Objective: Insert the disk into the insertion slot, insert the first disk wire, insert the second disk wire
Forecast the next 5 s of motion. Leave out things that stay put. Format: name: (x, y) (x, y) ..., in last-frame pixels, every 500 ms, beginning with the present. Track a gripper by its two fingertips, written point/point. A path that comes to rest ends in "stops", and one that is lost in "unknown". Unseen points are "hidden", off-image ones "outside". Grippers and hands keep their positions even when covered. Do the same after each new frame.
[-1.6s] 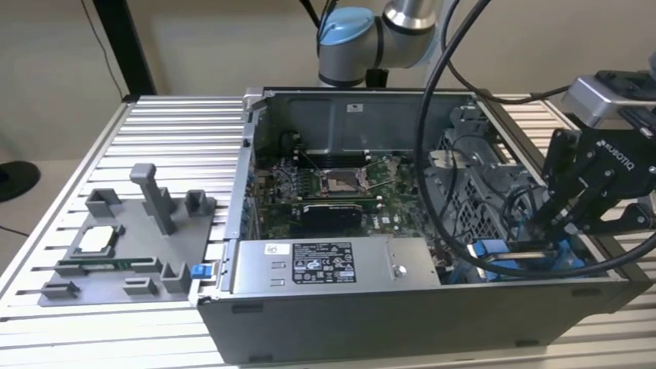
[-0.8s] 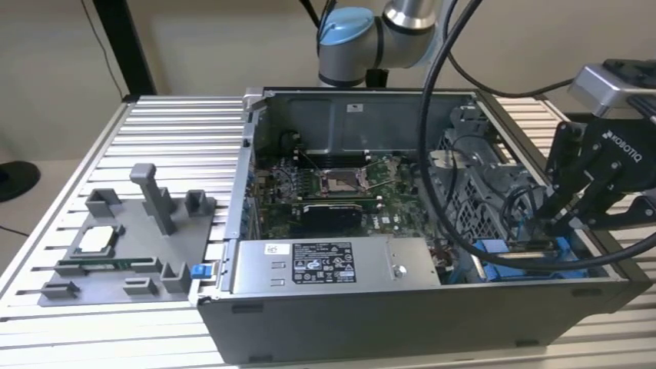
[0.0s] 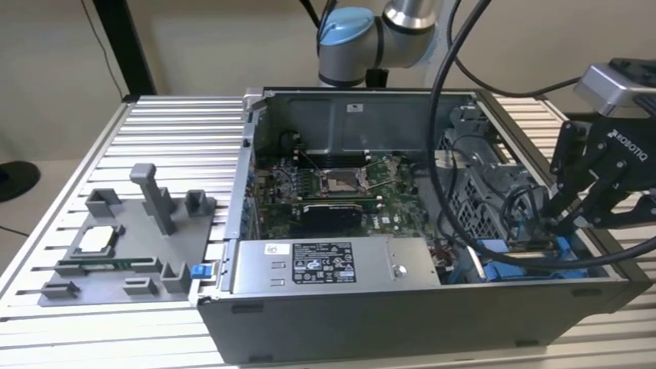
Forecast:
gripper: (540, 188)/(586, 248) (552, 188)/(600, 248) (552, 189)/(600, 249) (550, 190)/(597, 251) (550, 191)/(595, 252) (549, 190)/(591, 251) (549, 190)/(590, 251) (549, 190)/(589, 252) (547, 190)/(587, 252) stops

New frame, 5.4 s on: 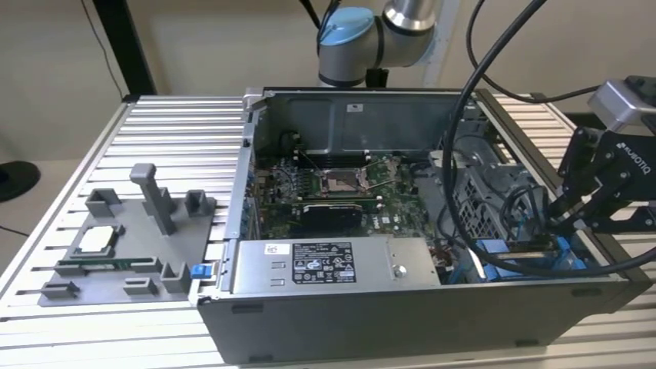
gripper: (546, 188)/(582, 249) (550, 190)/(586, 252) (551, 191)/(587, 254) (549, 191)/(585, 255) (548, 191)/(584, 254) (548, 191)/(584, 254) (546, 186)/(579, 249) (546, 185)/(579, 249) (548, 198)/(569, 238) (553, 220)/(553, 220) (553, 220)/(553, 220)

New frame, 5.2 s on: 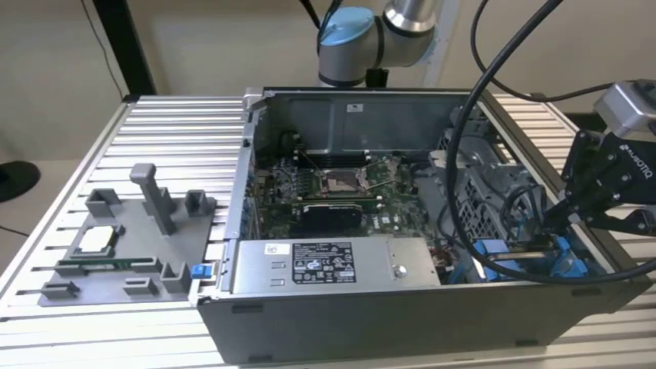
black disk cable: (523, 205) (523, 204) (524, 202) (525, 200) (526, 198) (526, 196) (527, 195) (524, 194) (522, 193) (519, 193) (516, 193)
gripper: (553, 220)/(553, 220) (553, 220)/(553, 220) (555, 217)/(555, 217) (559, 211)/(559, 211) (564, 205)/(564, 205) (568, 200)/(568, 200) (570, 196)/(570, 196) (563, 197)/(563, 197) (555, 197)/(555, 197) (552, 197)/(552, 197) (546, 198)/(546, 198)

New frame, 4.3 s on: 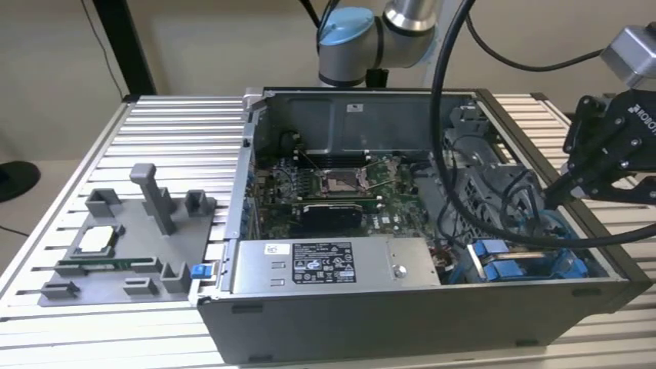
black disk cable: (521, 193) (518, 193) (515, 193) (511, 193) (508, 194) (509, 199) (514, 205) (514, 207) (515, 207) (519, 207) (524, 206)
gripper: (553, 197)/(553, 197) (549, 198)/(549, 198) (542, 199)/(542, 199) (534, 200)/(534, 200) (527, 202)/(527, 202) (524, 204)/(524, 204) (524, 208)/(524, 208) (524, 211)/(524, 211) (524, 211)/(524, 211) (534, 210)/(534, 210) (552, 210)/(552, 210)

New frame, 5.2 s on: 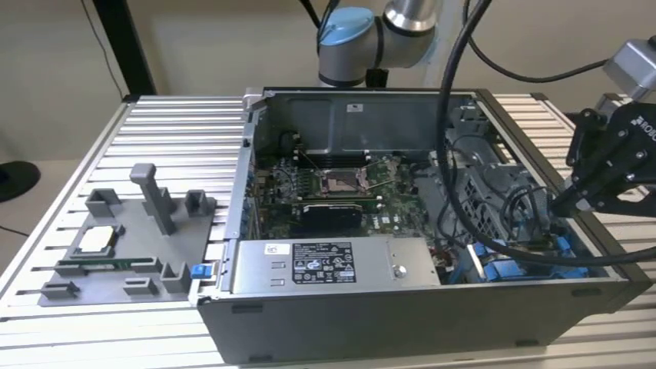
gripper: (559, 210)/(559, 210) (564, 198)/(580, 223) (566, 179)/(609, 245) (566, 187)/(609, 255) (563, 192)/(602, 259) (561, 193)/(597, 260) (560, 194)/(595, 260) (558, 192)/(592, 259) stops

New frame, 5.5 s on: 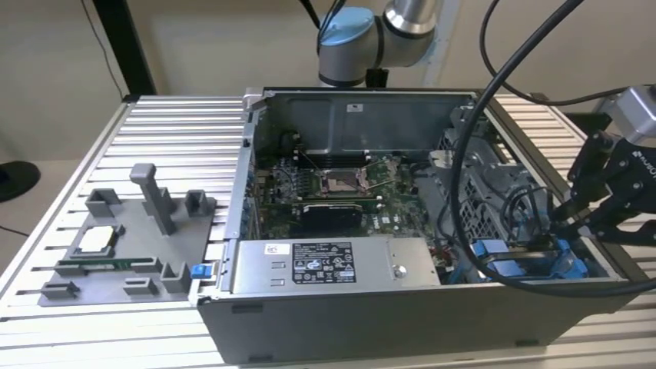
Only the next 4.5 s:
gripper: (554, 189)/(584, 256) (552, 186)/(581, 252) (552, 186)/(581, 252) (553, 186)/(581, 252) (554, 199)/(572, 241) (557, 222)/(557, 222) (557, 221)/(557, 221) (557, 217)/(557, 217) (558, 212)/(558, 212) (559, 208)/(559, 208)

